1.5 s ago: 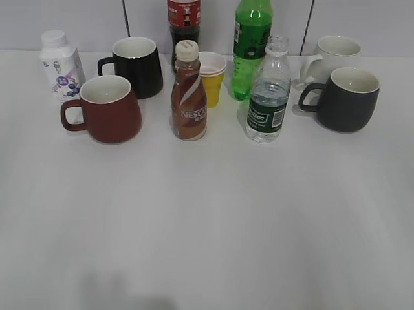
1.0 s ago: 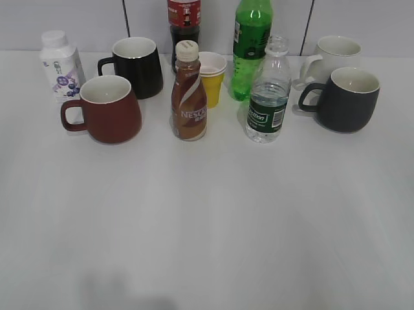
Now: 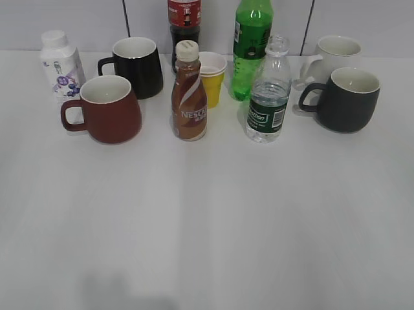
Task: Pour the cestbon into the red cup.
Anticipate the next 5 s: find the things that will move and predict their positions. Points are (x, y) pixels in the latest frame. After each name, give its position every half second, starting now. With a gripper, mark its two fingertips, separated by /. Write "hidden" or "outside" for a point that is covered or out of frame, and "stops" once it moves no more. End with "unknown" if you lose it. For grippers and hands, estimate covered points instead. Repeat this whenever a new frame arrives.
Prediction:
robot's left gripper: outside outside outside outside (27, 131)/(48, 134) (46, 125)/(68, 129) (48, 112)/(68, 114) (58, 114)/(75, 117) (59, 112)/(76, 115) (63, 111)/(80, 114) (67, 104)/(83, 107)
robot's right gripper: outside outside outside outside outside (392, 107)/outside (392, 106)/outside (392, 106)/outside (392, 106)/outside (389, 109)/outside (389, 110)/outside

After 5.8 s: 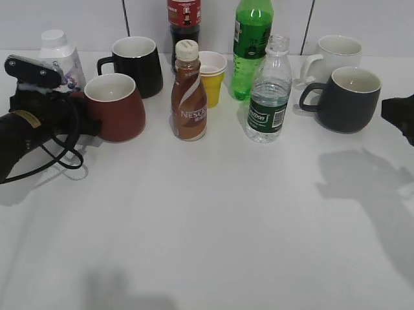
red mug: (111, 107) (109, 108) (87, 107) (97, 123) (113, 143) (120, 153) (130, 160) (156, 174) (186, 172) (192, 172) (197, 173)
clear Cestbon water bottle: (268, 92) (268, 92) (268, 92) (269, 92) (270, 92) (273, 89) (279, 82) (279, 80) (269, 87) (270, 93) (270, 96)
robot's left gripper: (79, 99)/(91, 102) (82, 98)/(85, 99) (53, 92)/(56, 93) (70, 105)/(73, 106) (91, 119)/(94, 120) (91, 123)/(94, 125) (99, 124)/(102, 126) (126, 137)/(128, 139) (161, 139)/(163, 141) (169, 140)/(171, 143) (170, 137)/(173, 140)
robot's right gripper: (389, 110)/outside (393, 113)/outside (323, 110)/(366, 95) (275, 119)/(312, 106) (252, 114)/(286, 104) (247, 100)/(276, 94) (256, 99)/(280, 93) (248, 103)/(271, 84) (244, 103)/(262, 76) (250, 103)/(263, 72) (255, 102)/(263, 70)

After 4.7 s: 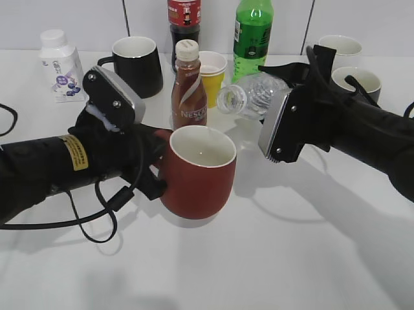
red mug: (195, 171) (198, 175) (202, 178) (204, 177) (204, 180) (204, 181) (204, 181) (204, 180) (204, 180) (204, 169) (198, 137)
clear Cestbon water bottle: (270, 96) (270, 96) (268, 93) (268, 93) (268, 91) (268, 86) (268, 82) (268, 77) (267, 77) (269, 77) (277, 65)
robot's left gripper: (170, 139)/(172, 141) (174, 140)/(176, 142) (178, 142)/(180, 144) (180, 138)/(182, 141) (182, 141)/(184, 144) (183, 142)/(185, 144) (183, 142)/(185, 145) (181, 141)/(183, 143) (181, 141)/(183, 144) (180, 139)/(182, 141) (171, 116)/(174, 118)
robot's right gripper: (253, 102)/(264, 70) (255, 100)/(263, 68) (255, 92)/(261, 61) (256, 92)/(260, 61) (260, 84)/(263, 53) (264, 79)/(266, 49) (265, 75)/(267, 45) (265, 69)/(267, 39) (265, 69)/(267, 38) (258, 74)/(265, 42) (247, 77)/(271, 51)

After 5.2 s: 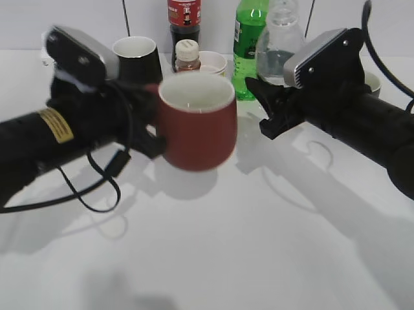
red mug: (194, 121) (142, 96) (87, 87) (105, 100) (110, 103) stops
clear Cestbon water bottle: (281, 57) (290, 63) (296, 70) (292, 73) (292, 73) (292, 73) (286, 77) (276, 84) (269, 94) (263, 96) (262, 96)
robot's left gripper: (163, 94)/(166, 96) (103, 70)/(106, 71) (53, 79)/(55, 80) (76, 92)/(78, 93) (79, 94)/(82, 94) (73, 91)/(84, 94) (53, 92)/(67, 96) (28, 83)/(44, 87) outside/(8, 64) outside outside
robot's right gripper: (252, 80)/(277, 61) (268, 90)/(294, 79) (268, 94)/(294, 84) (265, 96)/(290, 85) (264, 97)/(290, 86) (264, 97)/(290, 86) (262, 89)/(287, 78) (250, 100)/(273, 93) (239, 109)/(268, 98) (248, 113)/(279, 103) (281, 160)/(314, 151)

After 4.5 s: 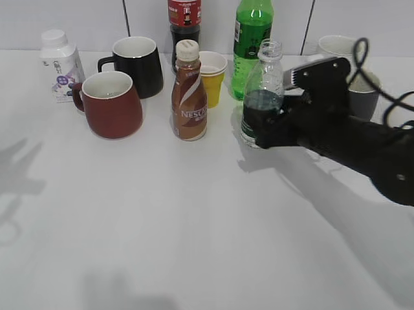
robot's right gripper: (249, 114)/(280, 104) (285, 162)/(319, 153) (377, 196)/outside outside outside outside outside outside stops

